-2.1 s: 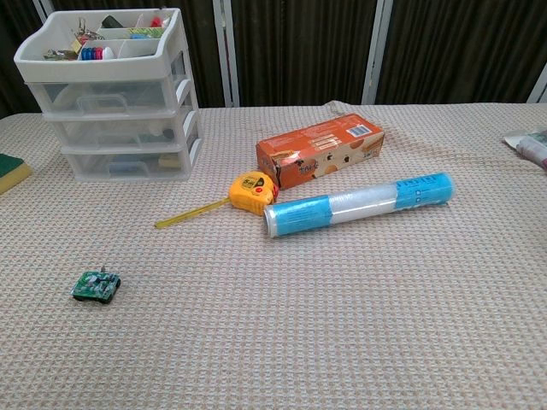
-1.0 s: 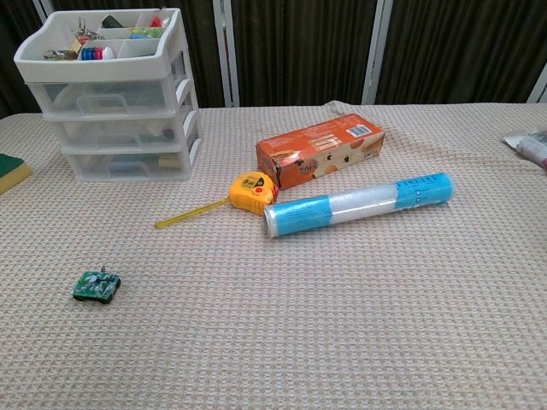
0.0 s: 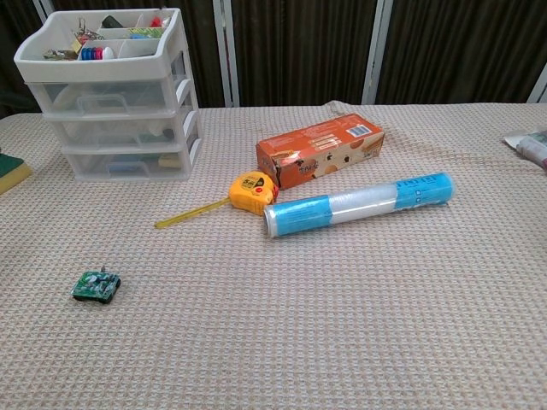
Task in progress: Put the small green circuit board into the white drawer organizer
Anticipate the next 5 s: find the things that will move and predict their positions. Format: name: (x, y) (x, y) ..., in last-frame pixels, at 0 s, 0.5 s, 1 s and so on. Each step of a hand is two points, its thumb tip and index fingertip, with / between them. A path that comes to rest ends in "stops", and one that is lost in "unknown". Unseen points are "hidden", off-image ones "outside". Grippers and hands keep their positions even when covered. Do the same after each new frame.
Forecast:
translucent plastic drawer: (112, 89) (112, 89) (112, 89) (112, 89) (112, 89) (112, 89) (112, 90) (110, 96) (108, 101) stops
black and grey robot hand: outside (38, 119)/(81, 106) (55, 120)/(88, 109) (74, 114)/(105, 105) (84, 116)/(113, 109) (90, 118)/(120, 112) (93, 120)/(128, 117) (88, 123)/(129, 123) (71, 125)/(118, 124) (44, 107)/(97, 102) (20, 79)/(73, 73)

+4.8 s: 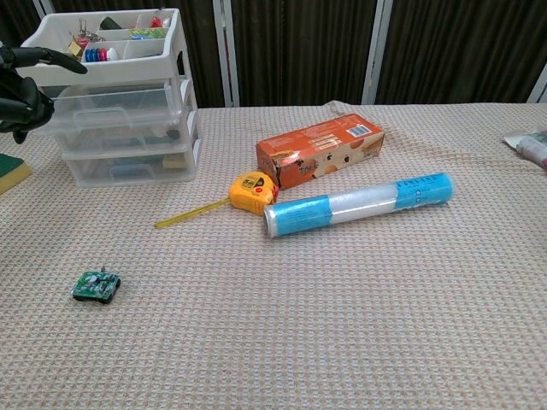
translucent plastic drawer: (108, 101) (108, 101) (106, 107) (105, 116) (104, 120) stops
white drawer organizer: (114, 98) (114, 98) (112, 98) (104, 102) stops
black and grey robot hand: (28, 80)/(85, 71) (7, 76)/(54, 75) (16, 94)/(59, 109) (19, 91)/(63, 120) (15, 91)/(61, 122) (12, 82)/(64, 114) (2, 74)/(43, 102) (0, 179)/(33, 165) (10, 269)/(64, 209) (18, 296)/(79, 224) (50, 305)/(89, 252)

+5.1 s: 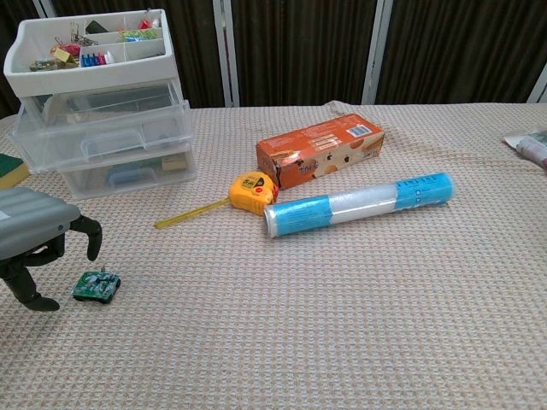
small green circuit board: (97, 286) (100, 286) (113, 273) (129, 197) (110, 100) (82, 73) (85, 108) (85, 139) stops
black and grey robot hand: (57, 307)/(91, 259) (78, 309)/(108, 266) (98, 280)/(119, 260) (114, 205)/(135, 181) (95, 110)/(114, 82) (69, 83)/(81, 58) (68, 106)/(84, 71) (52, 97)/(91, 71) (32, 63)/(95, 80) (25, 107)/(65, 106) (21, 151)/(100, 146)

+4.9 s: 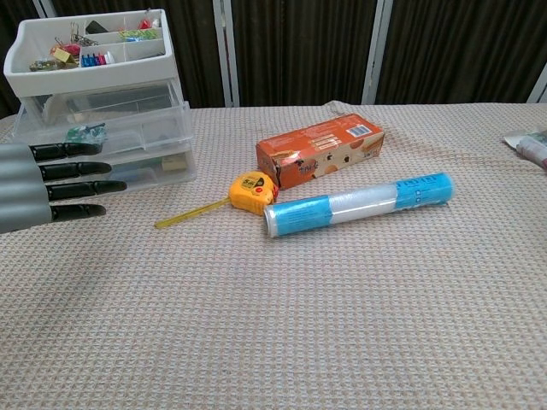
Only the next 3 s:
small green circuit board: (85, 139) (84, 133) (83, 124) (84, 113) (86, 107) stops
translucent plastic drawer: (104, 126) (103, 120) (102, 111) (102, 102) (102, 96) stops
black and grey robot hand: (21, 154)/(101, 149) (20, 140)/(96, 136) (16, 128)/(88, 124) (9, 119)/(76, 115) (3, 113)/(64, 108) (0, 106)/(49, 100) (0, 85)/(24, 73)

